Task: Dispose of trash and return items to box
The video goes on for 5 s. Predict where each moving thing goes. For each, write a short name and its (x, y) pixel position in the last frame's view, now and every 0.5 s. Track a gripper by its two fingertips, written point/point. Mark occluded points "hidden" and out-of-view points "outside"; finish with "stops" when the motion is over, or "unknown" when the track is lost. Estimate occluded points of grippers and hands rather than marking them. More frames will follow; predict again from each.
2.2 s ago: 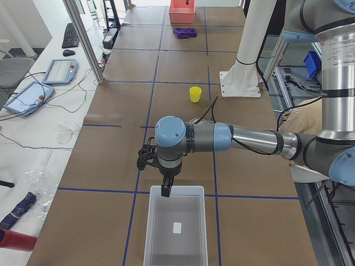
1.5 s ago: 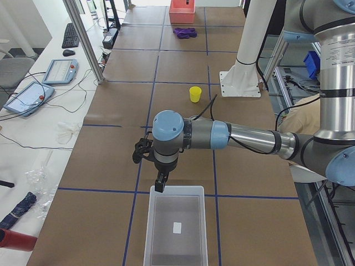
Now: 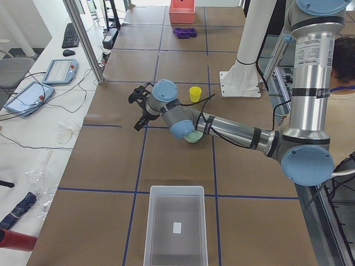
yellow cup: (195, 94) (195, 94) (195, 94) (195, 94) (193, 93) (189, 90) (184, 87) (172, 98) (170, 132) (174, 176) hidden
robot's left gripper: (147, 119)/(157, 106) (170, 104)/(176, 91) (188, 96)/(188, 84) (195, 93)/(193, 84) (195, 99)/(193, 91) (193, 97)/(192, 95) (188, 91)/(188, 91) (167, 98)/(167, 97) (156, 135)/(157, 134) (163, 182)/(163, 182) (178, 201)/(178, 200)

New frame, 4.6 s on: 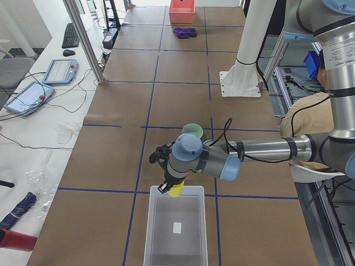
yellow cup: (176, 188) hidden hidden hidden (194, 199) stops
robot's left gripper: (167, 188)/(168, 188) (181, 203)/(181, 203) (188, 203)/(189, 203) (190, 199)/(191, 198) (187, 199)/(192, 195) (181, 196)/(189, 189) (167, 185)/(180, 171) (165, 184)/(173, 166) (162, 181)/(170, 163) (159, 184)/(168, 166) (159, 185)/(167, 166)
robot's right gripper: (182, 2)/outside (182, 3)/outside (182, 3)/outside (182, 3)/outside (182, 3)/outside (181, 2)/outside (179, 5)/(178, 2) (181, 12)/(181, 9) (183, 29)/(182, 24) (185, 38)/(183, 33) (184, 38)/(183, 37)

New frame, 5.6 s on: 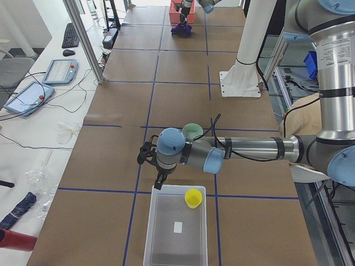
pale green bowl: (192, 133) (192, 133) (192, 133) (192, 133) (192, 133) (192, 133) (192, 133) (192, 133) (192, 133) (186, 145) (178, 160)
purple cloth: (182, 30) (182, 15) (183, 2) (184, 6) (185, 11) stops
robot's left gripper: (159, 185)/(168, 167) (159, 185)/(168, 166) (159, 184)/(168, 166) (158, 175)/(164, 156) (159, 156)/(166, 139) (160, 148)/(167, 134) (167, 144)/(173, 131) (182, 141)/(187, 129) (187, 141)/(189, 135) (186, 135)/(187, 135) (178, 148)/(178, 148)
robot's right gripper: (181, 29)/(181, 29) (179, 7)/(179, 6) outside (181, 2)/outside stops

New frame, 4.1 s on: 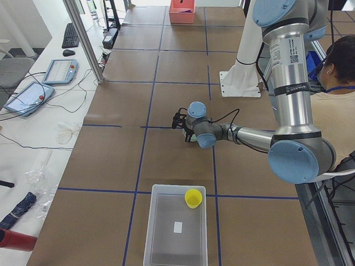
pale green bowl: (192, 133) (185, 148) (177, 163) (169, 178) (169, 189) (170, 199) (173, 196) (171, 201) (170, 204) stops
robot's left gripper: (187, 139)/(188, 136) (186, 136)/(186, 135) (175, 153)/(175, 153) (158, 186)/(158, 185) (152, 200)/(152, 200) (163, 207)/(163, 206) (167, 203)/(167, 202) (166, 205)/(169, 200) (156, 201)/(168, 185) (161, 188)/(171, 170) (175, 194)/(180, 175)
robot's right gripper: (182, 4)/outside (182, 4)/outside (182, 4)/(180, 0) (182, 4)/(180, 0) (182, 4)/(180, 0) (182, 4)/outside (182, 4)/outside (182, 4)/outside (182, 4)/outside (182, 5)/(180, 1) (186, 9)/(185, 5)

